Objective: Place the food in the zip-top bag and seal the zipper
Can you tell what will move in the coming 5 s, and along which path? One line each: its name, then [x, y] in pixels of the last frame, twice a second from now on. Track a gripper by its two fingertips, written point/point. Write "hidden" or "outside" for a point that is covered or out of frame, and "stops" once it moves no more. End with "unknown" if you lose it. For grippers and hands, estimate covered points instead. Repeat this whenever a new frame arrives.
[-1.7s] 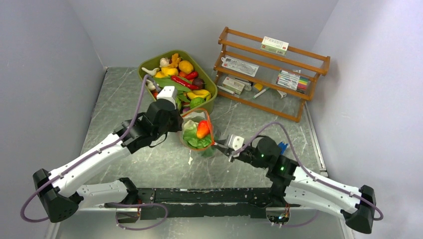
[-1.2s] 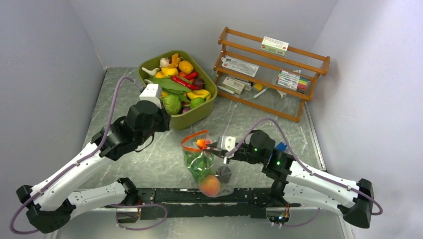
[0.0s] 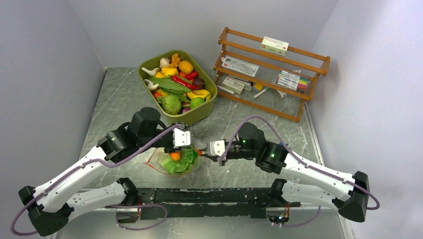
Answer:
clear zip-top bag with orange zipper, filled with food: [174, 161] [178, 162] [182, 164] [181, 164] [180, 161] [178, 158] [177, 156] [190, 152] [190, 154] stops
robot's left gripper: [190, 136]/[191, 145] [189, 143]/[189, 145] [189, 144]/[189, 146] [190, 144]/[189, 145] [189, 144]/[189, 146] [189, 144]/[189, 146] [187, 129]/[188, 146] [195, 129]/[195, 146] [198, 133]/[198, 145] [199, 138]/[199, 141] [199, 138]/[199, 141]
robot's right gripper: [198, 153]/[198, 151] [201, 156]/[201, 146] [200, 158]/[199, 148] [200, 156]/[199, 149] [200, 158]/[200, 150] [199, 156]/[198, 151] [200, 147]/[200, 146] [198, 136]/[198, 135] [198, 140]/[198, 139] [198, 141]/[198, 138] [195, 145]/[195, 140]

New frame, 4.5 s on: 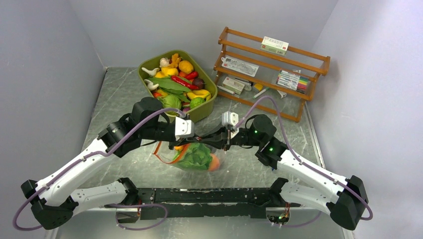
robot's right gripper: [198, 141]/[198, 138] [195, 144]/[195, 141] [201, 142]/[201, 141] [201, 143]/[201, 142] [199, 143]/[199, 140] [203, 139]/[204, 138] [207, 139]/[207, 138] [204, 141]/[206, 135] [201, 143]/[202, 139] [202, 139]/[202, 138] [203, 137]/[204, 136]

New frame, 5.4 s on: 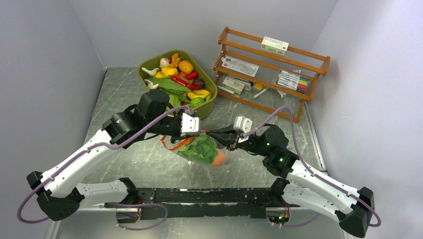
robot's left gripper: [199, 132]/[199, 134] [191, 141]/[191, 143] [195, 135]/[195, 137] [196, 136]/[196, 138] [196, 135]/[196, 137] [195, 131]/[195, 133] [194, 136]/[194, 138] [196, 136]/[195, 138] [196, 136]/[196, 138] [193, 136]/[193, 138] [191, 133]/[191, 135]
robot's right gripper: [207, 131]/[207, 130] [211, 133]/[212, 132] [203, 142]/[205, 130] [196, 138]/[196, 130] [197, 135]/[197, 133] [202, 129]/[202, 128] [206, 134]/[208, 129] [198, 139]/[199, 123] [196, 136]/[196, 135] [201, 135]/[201, 134] [205, 131]/[205, 130]

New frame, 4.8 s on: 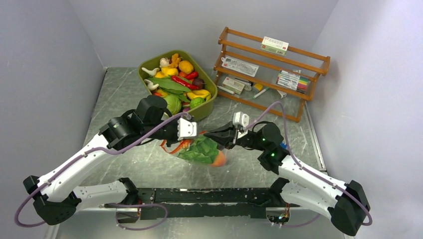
clear zip-top bag with orange zipper, filled with food: [196, 149] [186, 149] [187, 149] [188, 149] [188, 149] [189, 149] [191, 149] [193, 148] [192, 145] stops
robot's right gripper: [204, 133]/[204, 132] [206, 133]/[206, 132] [208, 139]/[211, 127] [198, 138]/[199, 124] [194, 135]/[194, 133] [197, 135]/[197, 134] [200, 134]/[200, 133] [204, 132]/[204, 131] [209, 130]/[209, 129] [211, 135]/[215, 123] [209, 138]/[211, 123]

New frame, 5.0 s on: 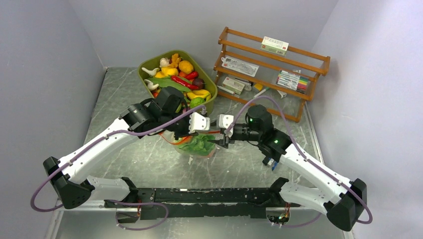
clear zip-top bag with orange zipper, filled with food: [192, 143] [193, 144] [194, 145] [195, 145] [194, 143] [190, 133] [193, 139] [195, 143] [198, 146] [194, 143] [198, 141]
robot's left gripper: [199, 133]/[198, 135] [198, 133]/[198, 135] [199, 133]/[198, 136] [198, 131]/[198, 133] [196, 131]/[196, 133] [196, 126]/[196, 128] [202, 133]/[202, 135] [203, 133]/[203, 135] [201, 133]/[201, 136] [194, 133]/[195, 135] [186, 135]/[186, 137]
robot's right gripper: [207, 140]/[208, 126] [199, 133]/[199, 132] [205, 133]/[205, 132] [210, 129]/[210, 128] [213, 128]/[214, 128] [211, 129]/[211, 128] [214, 133]/[219, 122] [205, 137]/[205, 131] [210, 132]/[210, 131] [214, 128]/[215, 128] [219, 126]/[219, 126]

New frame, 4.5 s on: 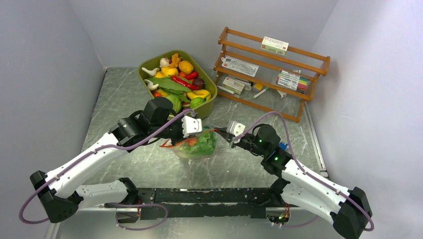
clear zip-top bag with orange zipper, filled with food: [194, 143] [198, 141] [203, 139] [209, 133] [216, 124] [221, 126] [221, 137] [213, 158] [211, 164] stops
robot's left gripper: [194, 133]/[194, 135] [186, 135]/[186, 137] [180, 136]/[181, 138] [177, 138]/[178, 140] [183, 129]/[184, 131] [197, 122]/[197, 124] [200, 146]/[200, 148] [201, 155]/[198, 164] [190, 130]/[197, 152] [174, 132]/[186, 138] [185, 160]/[194, 161]
robot's right gripper: [215, 128]/[215, 128] [219, 126]/[219, 125] [225, 122]/[225, 121] [231, 120]/[232, 119] [233, 109]/[234, 108] [245, 102]/[246, 101] [246, 114]/[261, 108] [254, 108]/[276, 105] [258, 108]/[279, 112] [248, 121]/[267, 123] [243, 126]/[261, 128]

